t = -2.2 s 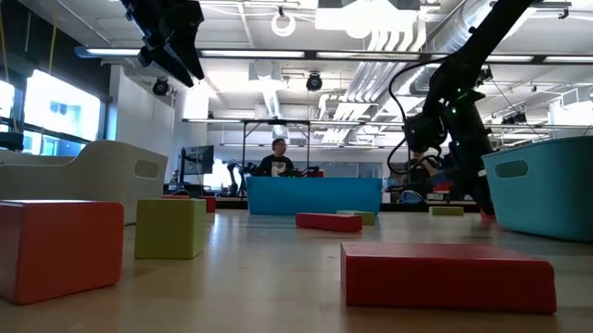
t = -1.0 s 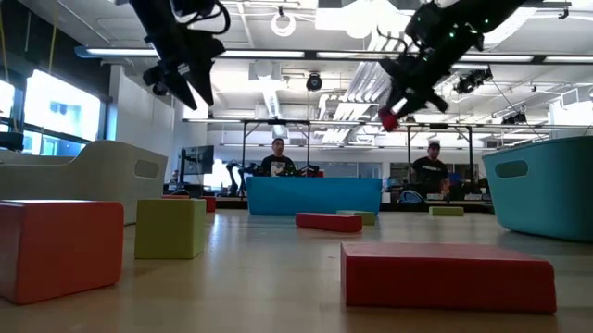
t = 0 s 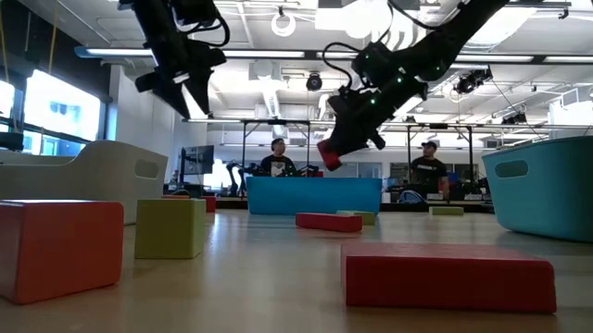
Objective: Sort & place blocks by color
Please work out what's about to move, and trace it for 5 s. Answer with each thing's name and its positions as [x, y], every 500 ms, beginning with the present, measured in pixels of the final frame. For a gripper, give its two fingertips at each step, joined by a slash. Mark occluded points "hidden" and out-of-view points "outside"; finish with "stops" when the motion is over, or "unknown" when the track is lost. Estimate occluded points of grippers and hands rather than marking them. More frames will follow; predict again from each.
orange block: [176, 203] [176, 203] [176, 203] [176, 203] [176, 203] [176, 203] [176, 203] [176, 203] [176, 203] [181, 188] [197, 144]
robot's left gripper: [189, 118]/[206, 114] [175, 127]/[190, 126] [171, 151]/[185, 150] [176, 147]/[184, 147] [177, 163]/[177, 165] [178, 177]/[175, 182] [176, 190]/[171, 195] [176, 197]/[171, 202] [175, 197]/[172, 200] [184, 183]/[183, 185] [199, 138]/[200, 138]
robot's right gripper: [325, 152]/[330, 155] [326, 163]/[336, 168] [324, 146]/[335, 152] [321, 136]/[333, 142] [321, 135]/[332, 142] [321, 135]/[332, 142] [320, 135]/[331, 142] [320, 135]/[331, 142] [320, 135]/[331, 142] [319, 134]/[330, 142] [305, 107]/[310, 121]

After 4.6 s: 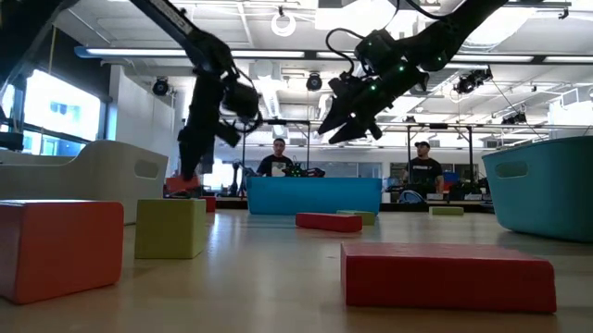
orange block: [183, 184] [200, 134] [219, 103] [241, 68] [264, 34] [281, 17] [284, 14] [293, 6] [295, 5] [311, 34] [362, 65]
robot's left gripper: [187, 175]/[187, 176] [202, 129]/[203, 128] [220, 100]/[222, 96] [249, 65]/[249, 57] [267, 35]/[265, 25] [281, 18]/[279, 7] [286, 15]/[284, 4] [295, 1]/outside [295, 3]/outside [293, 16]/outside [290, 23]/outside
robot's right gripper: [318, 133]/[327, 141] [299, 98]/[304, 113] [283, 51]/[284, 70] outside/[289, 16] outside/[294, 23] [291, 17]/[300, 37] [290, 14]/[298, 35] [288, 3]/[296, 24] [290, 8]/[294, 18] [296, 32]/[300, 42] [351, 66]/[357, 77]

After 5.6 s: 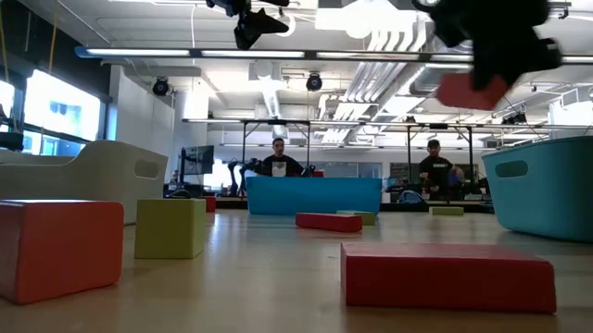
orange block: [473, 91] [573, 116] hidden hidden hidden hidden hidden hidden hidden hidden hidden
robot's left gripper: [288, 29]/[288, 6] [288, 29]/[288, 6] [286, 30]/[287, 7] [286, 31]/[286, 8] [286, 31]/[286, 8] [280, 38]/[280, 15] [278, 44]/[281, 22] stops
robot's right gripper: [481, 93]/[490, 102] outside outside outside outside outside outside outside outside outside outside

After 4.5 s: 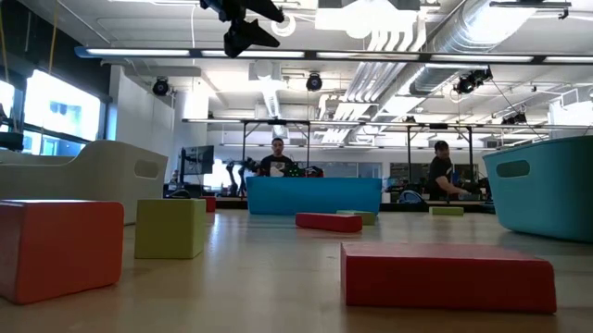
green cube: hidden hidden [441, 86] [349, 75] hidden hidden hidden hidden hidden hidden hidden
robot's left gripper: [278, 44]/[282, 22] [278, 44]/[282, 22] [278, 44]/[282, 22] [277, 42]/[281, 17] [278, 20]/outside outside outside outside outside outside [285, 1]/outside
robot's right gripper: outside outside [415, 80]/[426, 88] [341, 72]/[345, 77] [315, 15]/[315, 20] outside outside outside outside outside outside

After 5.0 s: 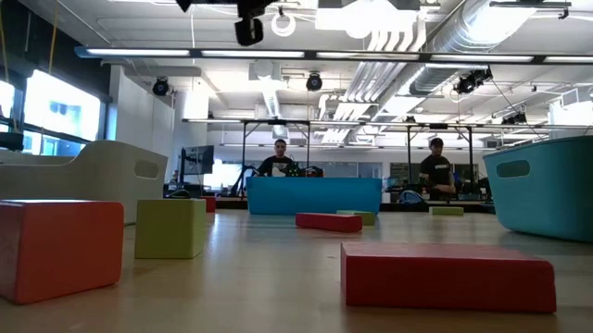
green cube: hidden [223, 43] [176, 90] hidden hidden hidden hidden hidden hidden hidden hidden
long flat red block: [329, 222] [329, 222] [329, 222] [329, 222] [329, 222] [329, 222] [329, 222] [329, 222] [329, 222] [333, 222] [321, 202]
robot's left gripper: outside [237, 55]/[238, 41] [179, 107]/[179, 97] [137, 143]/[134, 137] [116, 157]/[110, 152] [123, 159]/[115, 155] stops
robot's right gripper: outside outside/[315, 1] [311, 15]/[320, 31] [306, 49]/[317, 66] [310, 80]/[322, 98] [306, 123]/[322, 137] [311, 170]/[330, 178] [313, 194]/[333, 200] [313, 209]/[333, 212] [323, 232]/[337, 233] [321, 216]/[329, 217]

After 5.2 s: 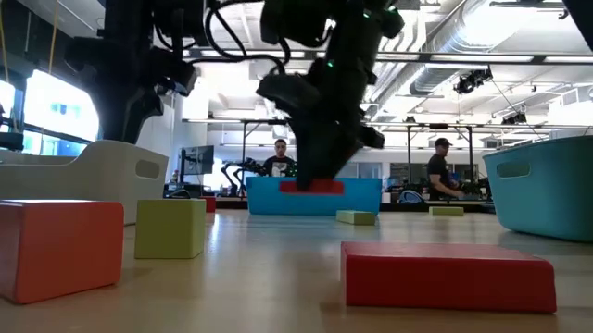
long flat red block: [311, 187] [277, 126] [293, 144] [308, 162] [318, 173] hidden hidden hidden hidden hidden hidden
robot's left gripper: [127, 154]/[117, 148] [142, 124]/[136, 114] [167, 123]/[174, 117] [159, 132]/[172, 129] [152, 148]/[167, 147] [152, 149]/[166, 149] [152, 149]/[166, 149] [151, 150]/[167, 149] [144, 171]/[161, 169] [126, 183]/[146, 186] [122, 193]/[142, 198]
robot's right gripper: [304, 190]/[311, 192] [272, 128]/[277, 130] [292, 126]/[296, 127] [312, 165]/[315, 165] [310, 171]/[315, 173] [308, 170]/[310, 171] [299, 165]/[299, 164] [305, 166]/[307, 166] [299, 161]/[303, 162] [290, 158]/[294, 159] [286, 157]/[290, 158]

